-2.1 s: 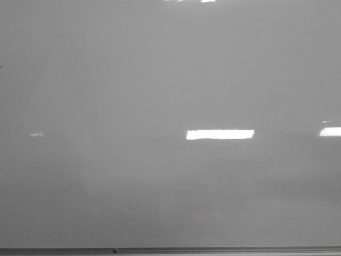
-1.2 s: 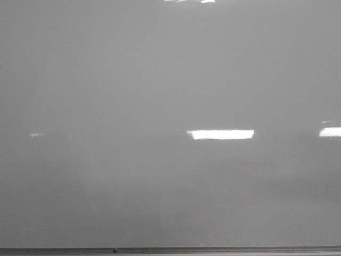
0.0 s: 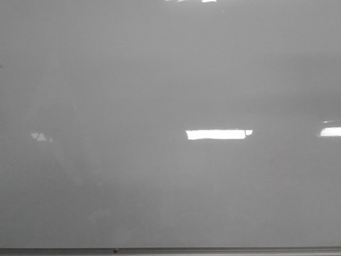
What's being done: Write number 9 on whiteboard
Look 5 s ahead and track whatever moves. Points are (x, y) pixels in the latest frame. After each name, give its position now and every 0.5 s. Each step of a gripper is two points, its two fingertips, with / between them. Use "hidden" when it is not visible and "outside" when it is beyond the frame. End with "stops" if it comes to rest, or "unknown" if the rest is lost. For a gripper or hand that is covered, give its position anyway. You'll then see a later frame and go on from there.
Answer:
black whiteboard marker with taped red piece: hidden hidden hidden hidden hidden (1, 86) (52, 72) (103, 57) (129, 53) (168, 48) (207, 43)
robot's left gripper: outside outside outside outside/(1, 154) outside (5, 154)/(12, 154) (109, 136)/(107, 141) (134, 143)/(130, 151) (134, 143)/(130, 151) (143, 119)/(138, 147) (42, 96)/(42, 99)
robot's right gripper: outside outside outside outside outside outside outside outside (96, 21)/(123, 33) (121, 17)/(133, 23) (220, 17)/(227, 21)

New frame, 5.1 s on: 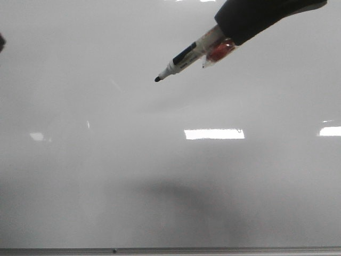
black whiteboard marker with taped red piece: (213, 43) (192, 47) (156, 68) (161, 63) (166, 57) (172, 52) (147, 48) (129, 47) (133, 51) (96, 51) (3, 60)
robot's left gripper: (15, 105)/(14, 106) outside outside outside outside outside (113, 70)/(116, 96) (152, 98)/(154, 114) (150, 103)/(151, 111) (112, 97)/(115, 102) outside
robot's right gripper: (219, 18)/(228, 22) (196, 31)/(206, 33) (155, 57)/(165, 59) (196, 33)/(205, 35) (183, 132)/(192, 132) (175, 32)/(182, 32) (160, 22)/(165, 22) (131, 28)/(138, 26) (128, 27)/(139, 23) outside outside

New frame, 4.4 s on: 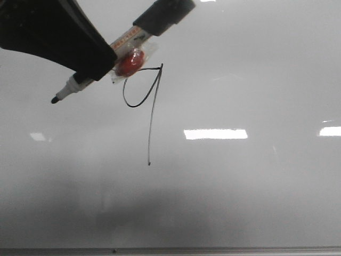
black whiteboard marker with taped red piece: (126, 49) (4, 60) hidden hidden hidden hidden hidden hidden hidden hidden hidden
robot's left gripper: (134, 99)/(136, 106) (6, 111)/(12, 112) outside outside outside outside outside outside outside outside outside

